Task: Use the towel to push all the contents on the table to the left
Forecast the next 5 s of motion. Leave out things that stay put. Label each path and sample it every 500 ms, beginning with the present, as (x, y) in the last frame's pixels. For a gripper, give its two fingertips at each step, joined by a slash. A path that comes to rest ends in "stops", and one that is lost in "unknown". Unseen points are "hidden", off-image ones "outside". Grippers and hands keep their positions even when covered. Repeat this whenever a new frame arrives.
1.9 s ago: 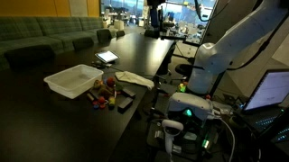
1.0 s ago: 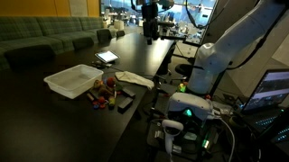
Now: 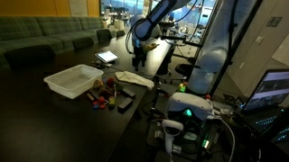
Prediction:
white towel: (135, 79) (135, 79) (135, 79) (134, 79) (134, 79) (134, 79) (133, 79) (133, 79) (134, 77) (135, 72) (136, 71)
gripper: (143, 66)/(137, 71) (141, 72)/(135, 76) (138, 75)/(132, 78) (138, 76)/(132, 79) (137, 79)/(132, 82) (136, 78)/(131, 81) (135, 80)/(131, 82) (134, 81)/(133, 82) (136, 74)/(135, 74) (138, 63)/(137, 63) (137, 60)/(137, 60)

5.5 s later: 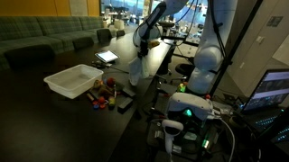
white towel: (138, 71) (143, 68) (135, 79) (135, 84) (135, 87) (135, 87) (136, 87) (140, 90) (140, 92) (136, 97) (130, 103)
black eraser block: (125, 105) (125, 105) (125, 105) (125, 105) (125, 105) (125, 105) (125, 105) (125, 105) (124, 107) (122, 110) (119, 115)
black eraser block: (128, 93) (128, 93) (128, 93) (128, 93) (128, 93) (128, 93) (128, 93) (128, 93) (127, 94) (121, 97) (113, 103)
gripper: (142, 59)/(141, 60) (146, 57)/(145, 58) (138, 69)/(137, 70) (138, 80)/(137, 80) (138, 85)/(138, 85) (137, 89)/(136, 90) (139, 90)/(138, 91) (146, 91)/(146, 92) (146, 96)/(145, 96) (140, 100)/(140, 100) (133, 106)/(133, 107)

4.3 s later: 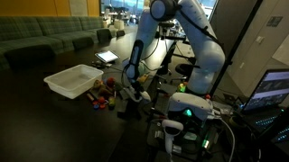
white towel: (137, 94) (132, 101) (126, 108) (117, 121) (105, 135) (101, 138) (110, 126) (120, 114) (130, 102) (139, 90) (139, 85)
black eraser block: (123, 109) (120, 113) (116, 119) (105, 133) (90, 151) (85, 156) stops
black eraser block: (124, 95) (116, 100) (107, 107) (94, 116) (83, 117) (80, 118) stops
yellow play-dough cup: (112, 102) (109, 103) (102, 104) (101, 105) hidden hidden hidden hidden hidden (103, 106) (103, 106)
orange disc: (103, 106) (102, 106) (95, 107) (94, 107) hidden hidden (94, 107) stops
blue disc: (96, 107) (96, 107) (89, 108) (88, 108) hidden hidden (88, 108) stops
gripper: (142, 98)/(142, 99) (136, 104)/(136, 105) (128, 111)/(128, 112) (120, 121)/(120, 123) (109, 137)/(108, 138) (105, 139)/(105, 141) (115, 127)/(115, 128) (132, 117)/(132, 118) (139, 102)/(139, 103) (145, 89)/(144, 89) (140, 84)/(140, 85)

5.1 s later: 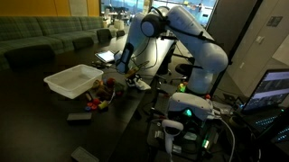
white towel: (138, 84) (134, 88) (130, 93) (123, 100) (114, 111) (103, 122) (101, 125) (98, 127) (100, 126) (116, 115) (128, 92)
black eraser block: (79, 118) (79, 118) (79, 118) (79, 119) (73, 125) (66, 133) (60, 135) (55, 138) (51, 139) stops
brown plush animal: (101, 90) (98, 91) (96, 92) (90, 96) (83, 100) (80, 101) stops
red plush vegetable with green leaves: (114, 85) (110, 89) (107, 92) (101, 98) (94, 104) hidden hidden hidden hidden (98, 105) (99, 106)
yellow play-dough cup: (103, 106) (103, 107) (103, 107) (102, 110) (98, 117) (85, 130) (79, 135) (74, 140) (66, 145) (54, 150) (68, 144)
orange disc: (94, 107) (94, 108) (94, 108) (89, 113) (82, 120) (79, 128) (78, 136) (77, 144) (76, 150) stops
blue disc: (88, 108) (88, 109) (88, 109) (83, 112) (74, 117) (65, 122) stops
wooden cylinder: (89, 97) (85, 98) (82, 98) (75, 99) (69, 99) stops
gripper: (138, 84)/(137, 84) (130, 85)/(129, 86) (128, 92)/(127, 93) (121, 99)/(120, 100) (112, 109)/(111, 110) (95, 124)/(93, 125) (80, 139)/(78, 140) (87, 130)/(86, 131) (109, 116)/(108, 117) (125, 105)/(124, 106) (132, 83)/(130, 83)

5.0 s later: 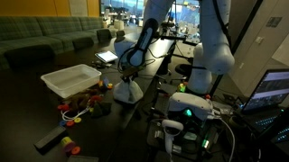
white towel: (128, 92) (129, 80) (123, 76) (117, 79) (114, 81) (111, 84) (106, 89) (97, 97) (84, 110) (74, 111) (81, 101)
white plastic tub: (71, 81) (71, 81) (71, 81) (71, 81) (65, 81) stops
black eraser block: (51, 139) (51, 139) (51, 139) (51, 139) (51, 139) (51, 139) (51, 139) (41, 149) (35, 160) hidden hidden
brown plush animal: (80, 101) (80, 101) (80, 101) (80, 101) (80, 101) (80, 101) (77, 104) (65, 118) (51, 135) (50, 138) (50, 139)
red plush vegetable with green leaves: (99, 106) (99, 106) (99, 106) (99, 106) (99, 106) (99, 106) (99, 106) (96, 116) (97, 125) stops
yellow play-dough cup: (68, 144) (57, 150) (66, 146) (58, 150) (64, 147) (59, 150) (64, 147) (60, 148) (57, 153) stops
blue disc: (63, 123) (63, 123) (63, 123) (63, 123) (63, 123) (63, 123) (62, 124) (43, 139) (26, 159) stops
gripper: (132, 83)/(130, 83) (131, 71)/(130, 71) (123, 67)/(122, 67) (114, 71)/(113, 71) (106, 79)/(105, 79) (102, 84)/(101, 84) (95, 90)/(94, 90) (84, 101)/(82, 102) (69, 115)/(67, 116) (60, 115)/(58, 115) (71, 94)/(70, 94)

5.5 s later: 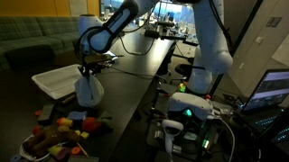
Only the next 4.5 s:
white towel: (89, 90) (115, 82) (130, 84) (133, 92) (131, 100) (120, 109) (104, 118) (92, 120) (84, 117) (79, 115)
brown plush animal: (50, 139) (50, 139) (50, 139) (50, 139) (50, 139) (46, 140) (40, 143) (34, 146) (28, 149) (25, 151)
red plush vegetable with green leaves: (97, 124) (97, 124) (97, 124) (97, 124) (97, 124) (90, 130) (78, 139) (71, 144) (68, 145) (65, 146)
yellow play-dough cup: (59, 152) (59, 152) (59, 152) (59, 152) (59, 152) (55, 154) (48, 158) hidden hidden hidden
gripper: (91, 78)/(90, 79) (117, 68)/(116, 68) (135, 74)/(134, 75) (136, 91)/(135, 91) (128, 105)/(128, 106) (113, 112)/(112, 113) (92, 123)/(91, 124) (69, 136)/(68, 137) (64, 123)/(63, 124) (85, 94)/(84, 94)

